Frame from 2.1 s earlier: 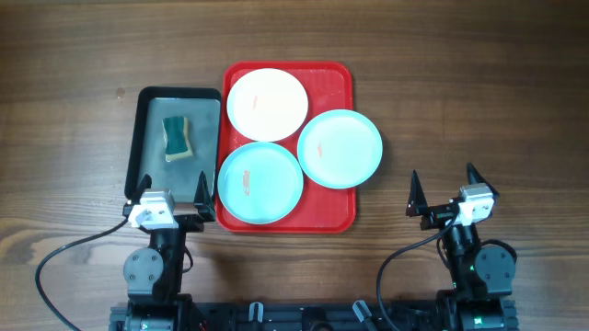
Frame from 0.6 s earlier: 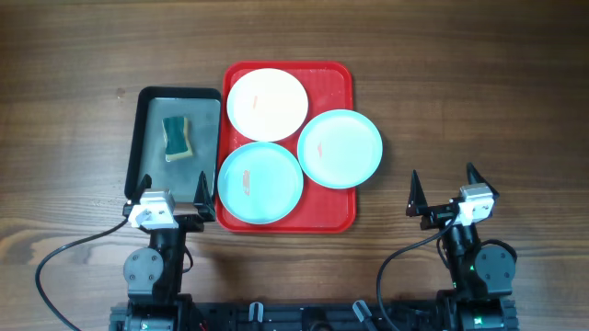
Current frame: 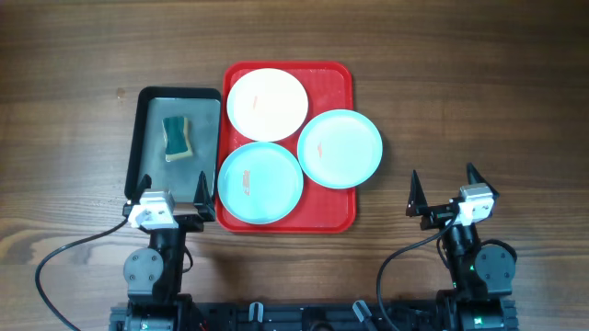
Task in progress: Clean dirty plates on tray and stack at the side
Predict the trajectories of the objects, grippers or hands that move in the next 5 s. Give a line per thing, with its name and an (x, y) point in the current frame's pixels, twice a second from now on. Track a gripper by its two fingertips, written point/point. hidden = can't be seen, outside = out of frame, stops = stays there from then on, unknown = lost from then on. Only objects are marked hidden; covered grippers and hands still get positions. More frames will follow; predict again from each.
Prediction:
robot's left gripper: (151, 175)/(201, 173) (150, 175)/(200, 173) (159, 173)/(208, 176) (167, 172)/(214, 177) (145, 150)/(197, 143) (174, 138)/(203, 130) (156, 151)/(187, 137) (159, 152)/(186, 139) (160, 154)/(185, 142) stops
robot's right gripper: (415, 171)/(466, 164) (415, 171)/(466, 164) (415, 171)/(465, 164) (414, 170)/(460, 164) (411, 125)/(459, 124) (388, 124)/(408, 129) (322, 157)/(344, 156) (296, 183)/(310, 182) (295, 181)/(304, 180) (300, 181)/(309, 181) (301, 177)/(306, 177)

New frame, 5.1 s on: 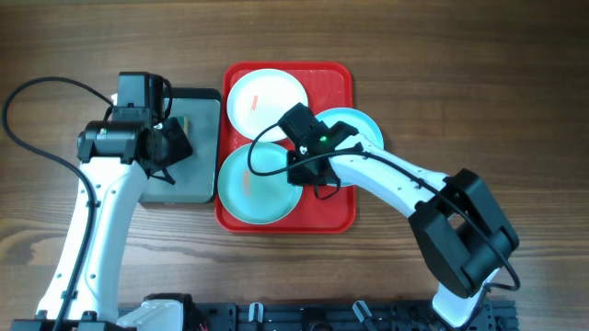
green and yellow sponge: (177, 138) (177, 138) (177, 138) (177, 138) (177, 138) (177, 138) (177, 138) (173, 136) (166, 131) (177, 134) (179, 139)
robot's left gripper: (158, 154)/(181, 144) (154, 154)/(176, 143) (160, 152)/(184, 139) (155, 141)/(180, 132) (166, 133)/(187, 129) (170, 137)/(189, 134) (173, 138)/(185, 136) (178, 137)/(178, 137) (170, 132)/(170, 132) (181, 135)/(181, 135) (182, 138)/(182, 138)

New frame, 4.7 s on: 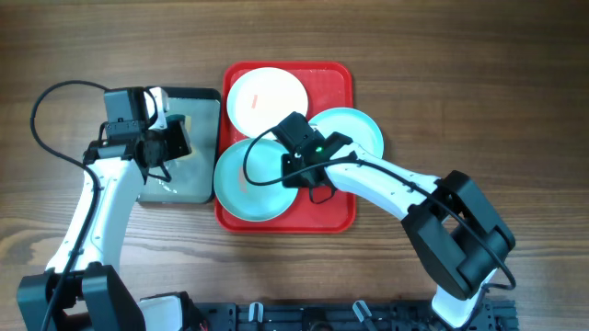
green and yellow sponge: (178, 137) (180, 140) (181, 142) (184, 139) (198, 142) (222, 144) (233, 154) (244, 165) (252, 174) stops
light teal plate: (256, 180) (255, 179) (254, 179) (253, 179) (256, 181) (261, 183) (264, 181) (267, 179) (269, 177) stops
robot's left gripper: (182, 137)/(182, 137) (181, 139)/(181, 139) (181, 141)/(181, 141) (186, 141)/(186, 141) (203, 139)/(203, 139) (226, 147)/(226, 147) (245, 167)/(245, 167) (251, 169)/(251, 169) (253, 173)/(253, 173) stops
robot's right gripper: (296, 176)/(297, 176) (296, 176)/(296, 176) (295, 176)/(296, 176) (294, 175)/(295, 175) (299, 181)/(300, 181) (305, 179)/(306, 179) (311, 175)/(311, 175) stops

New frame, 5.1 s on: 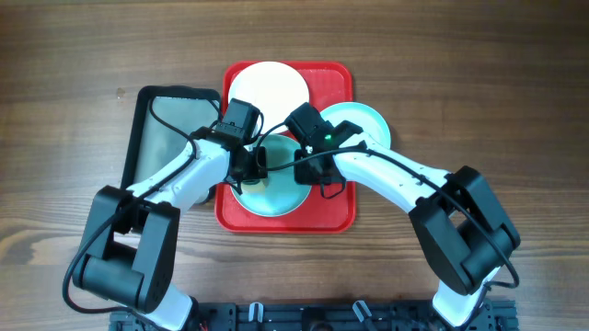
green and yellow sponge: (253, 173) (252, 175) (261, 177) (269, 179) (274, 178) (279, 177) (278, 175) (277, 173) (276, 170) (262, 175) (243, 174)
light teal plate: (270, 175) (270, 175) (270, 176) (267, 177) (266, 177) (264, 177) (262, 177) (260, 177) stops
robot's left gripper: (256, 174)/(257, 174) (257, 174)/(257, 174) (270, 181)/(270, 181) (278, 187)/(279, 187) (283, 187)/(283, 187) (285, 183)/(285, 183) (282, 179)/(282, 179) (275, 169)/(275, 169) (281, 172)/(282, 172) (263, 182)/(263, 182) (241, 180)/(242, 180)
robot's right gripper: (310, 176)/(311, 176) (310, 176)/(310, 176) (309, 176)/(310, 176) (308, 176)/(308, 176) (307, 175)/(307, 175) (304, 175)/(305, 175) (301, 176)/(301, 176) stops

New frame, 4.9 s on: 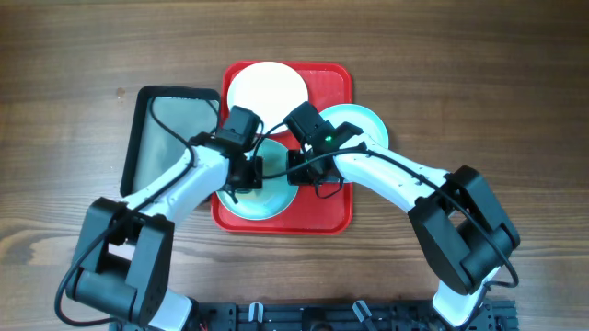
green and yellow sponge: (250, 178) (212, 158) (174, 138) (144, 129) (141, 126) (141, 124) (141, 124) (136, 122) (132, 119) stops
light teal plate: (257, 178) (257, 178) (257, 178) (256, 179) (255, 179) (247, 161) (232, 133) (205, 119) (177, 105) (157, 93) (159, 91)
robot's left gripper: (246, 181)/(246, 181) (238, 170)/(238, 170) (183, 127)/(183, 127) (142, 130)/(142, 130) (141, 125)/(141, 125) (143, 125)/(143, 125) (144, 126)/(144, 126) (148, 127)/(148, 127) (141, 122)/(141, 122) (132, 118)/(132, 118) (137, 117)/(137, 117)
robot's right gripper: (298, 177)/(298, 177) (296, 177)/(300, 177) (290, 176)/(301, 177) (291, 180)/(298, 180) (290, 179)/(297, 179) (295, 171)/(296, 171) (276, 123)/(276, 123) (242, 112)/(242, 112) (208, 100)/(208, 100) (200, 74)/(201, 74) (184, 66)/(184, 66)

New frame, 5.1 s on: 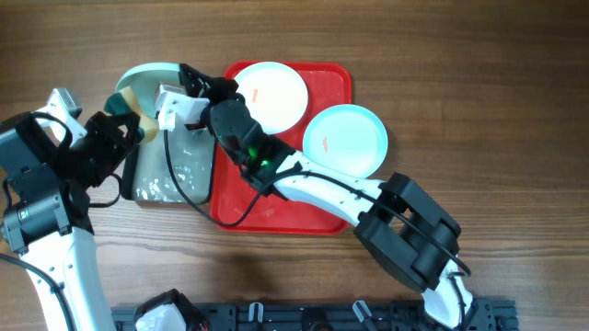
light teal plate: (159, 90) (157, 88) (155, 90) (153, 91) (153, 94) (158, 104) (175, 125) (211, 141) (296, 107) (406, 83) (439, 95)
robot's right gripper: (183, 67)/(183, 67) (181, 65)/(181, 65) (179, 67)/(180, 66) (180, 68)/(180, 68) (180, 68)/(181, 68) (195, 79)/(195, 78) (203, 99)/(204, 99) (250, 118)/(250, 118) (341, 93)/(341, 93) (467, 88)/(467, 89) (482, 102)/(482, 102)

